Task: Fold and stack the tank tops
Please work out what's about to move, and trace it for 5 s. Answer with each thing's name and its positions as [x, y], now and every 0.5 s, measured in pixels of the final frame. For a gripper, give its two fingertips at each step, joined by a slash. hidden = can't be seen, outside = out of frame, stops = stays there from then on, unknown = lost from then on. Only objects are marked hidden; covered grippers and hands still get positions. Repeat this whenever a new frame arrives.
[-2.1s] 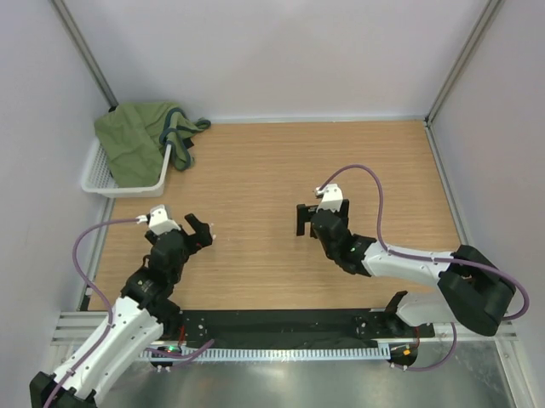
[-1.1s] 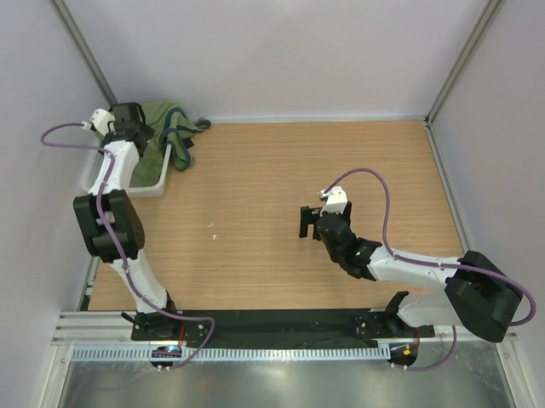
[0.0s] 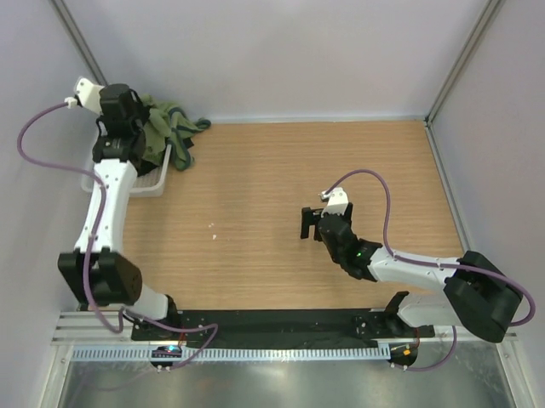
green tank top with navy trim: [162, 132] [211, 112] [267, 206] [273, 235] [273, 235] [273, 235] [291, 216] [326, 186] stops
robot's left gripper: [139, 103]/[139, 103] [183, 22]/[183, 21] [226, 102]/[238, 80] [219, 149]/[239, 129] [208, 212]/[236, 201] [202, 215]/[230, 205] stops
robot's right gripper: [303, 218]/[331, 215] [305, 216]/[333, 214] [321, 210]/[349, 212] [308, 220]/[327, 218] [294, 254]/[307, 251] [313, 291]/[317, 290] [347, 219]/[347, 219] [360, 198]/[374, 204] [349, 207]/[362, 212] [349, 203]/[353, 205] [357, 203]/[357, 203]

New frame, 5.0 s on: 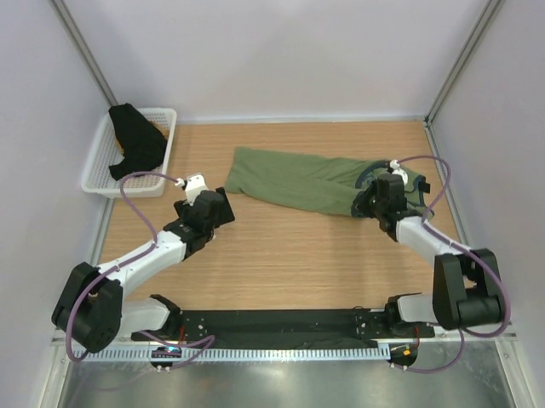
green tank top with navy trim: [326, 183] [336, 189] [340, 192] [340, 192] [339, 193] [335, 195] [332, 197] [330, 198] [330, 198] [330, 198] [320, 183]
robot's left gripper: [198, 217]/[225, 207] [216, 187]/[238, 178] [241, 176]/[256, 170] [246, 181]/[251, 179] [242, 176]/[242, 176] [222, 216]/[224, 215] [222, 219]/[233, 215] [221, 228]/[233, 223] [226, 231]/[232, 229] [227, 221]/[227, 221] [214, 173]/[214, 172]
robot's right gripper: [357, 202]/[357, 202] [376, 212]/[376, 212] [372, 219]/[373, 219] [372, 218]/[372, 218] [370, 216]/[370, 216] [369, 213]/[369, 213] [365, 217]/[365, 217] [362, 222]/[363, 222] [362, 222]/[363, 222] [360, 222]/[360, 223] [364, 169]/[364, 169]

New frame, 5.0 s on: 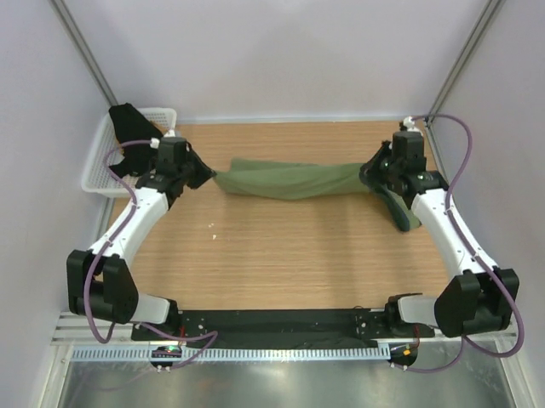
green tank top with navy trim: [319, 183] [278, 186] [278, 228] [265, 132] [278, 158] [287, 193] [274, 147] [278, 176] [283, 204] [286, 217] [287, 217]
robot's left gripper: [214, 172]/[214, 172] [128, 162]/[128, 162] [162, 128]/[162, 128] [165, 72]/[165, 72] [111, 123]/[112, 123] [161, 107]/[161, 106] [176, 58]/[176, 58] [192, 153]/[192, 152] [192, 219]/[192, 219] [198, 246]/[198, 246] [191, 252]/[191, 252]
robot's right gripper: [364, 169]/[364, 169] [408, 161]/[408, 161] [381, 129]/[381, 129] [372, 81]/[372, 81] [414, 118]/[414, 118] [380, 107]/[380, 107] [369, 66]/[370, 66] [357, 153]/[357, 153] [352, 239]/[353, 240] [345, 264]/[345, 264] [346, 233]/[346, 233]

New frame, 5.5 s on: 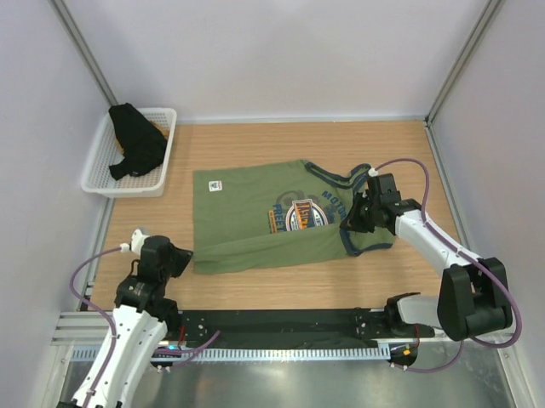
robot's left gripper: [189, 252]/[189, 252] [191, 247]/[191, 247] [193, 237]/[194, 237] [192, 233]/[192, 233] [192, 228]/[192, 228] [189, 227]/[194, 222] [186, 230]/[200, 216] [193, 239]/[207, 225] [195, 238]/[209, 226] [194, 225]/[209, 212] [195, 187]/[209, 176]
robot's right gripper: [343, 226]/[343, 226] [342, 222]/[342, 222] [341, 218]/[342, 218] [340, 213]/[340, 213] [339, 211]/[339, 211] [335, 206]/[343, 208] [361, 191]/[374, 197] [359, 206]/[369, 212] [379, 194]/[380, 194] [376, 182]/[388, 189] [322, 145]/[336, 150]

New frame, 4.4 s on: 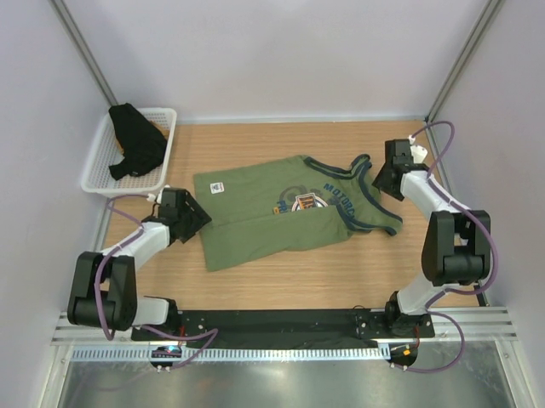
green tank top with navy trim: [290, 209] [290, 209] [290, 209] [290, 208] [292, 204] [292, 202] [292, 202] [291, 201] [297, 212] [299, 216] [300, 217]
robot's left gripper: [195, 232]/[209, 219] [194, 191]/[208, 179] [194, 183]/[208, 173] [201, 180]/[204, 178] [196, 170]/[209, 162] [202, 161]/[210, 155] [206, 159]/[206, 159] [201, 158]/[201, 157] [198, 186]/[198, 186] [198, 206]/[198, 206] [197, 226]/[200, 224]
robot's right gripper: [381, 188]/[394, 195] [335, 146]/[348, 151] [305, 155]/[319, 159] [312, 160]/[312, 160] [323, 155]/[323, 155] [321, 155]/[321, 155] [321, 154]/[321, 154] [326, 153]/[326, 153] [332, 182]/[332, 182] [334, 201]/[334, 201] [335, 217]/[342, 219]

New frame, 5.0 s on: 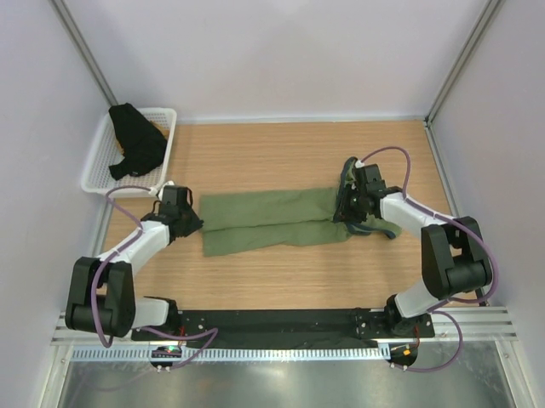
green tank top with navy trim: [300, 217] [300, 217] [300, 217] [303, 211] [297, 209] [293, 209] [291, 208] [291, 208] [294, 209] [298, 216] [302, 226]
robot's left gripper: [197, 226]/[200, 224] [187, 227]/[203, 215] [205, 225]/[220, 215] [225, 230]/[225, 229] [235, 257]/[236, 257] [235, 263]/[235, 263] [235, 263]/[236, 263] [237, 264]/[238, 264] [243, 266]/[244, 266] [255, 279]/[255, 279] [263, 296]/[264, 296]
robot's right gripper: [335, 217]/[342, 219] [340, 210]/[358, 217] [349, 235]/[364, 246] [363, 214]/[365, 216] [357, 166]/[373, 178] [355, 164]/[356, 165] [358, 143]/[369, 151] [323, 129]/[337, 132] [288, 147]/[299, 147] [285, 156]/[292, 155] [294, 156]/[294, 156]

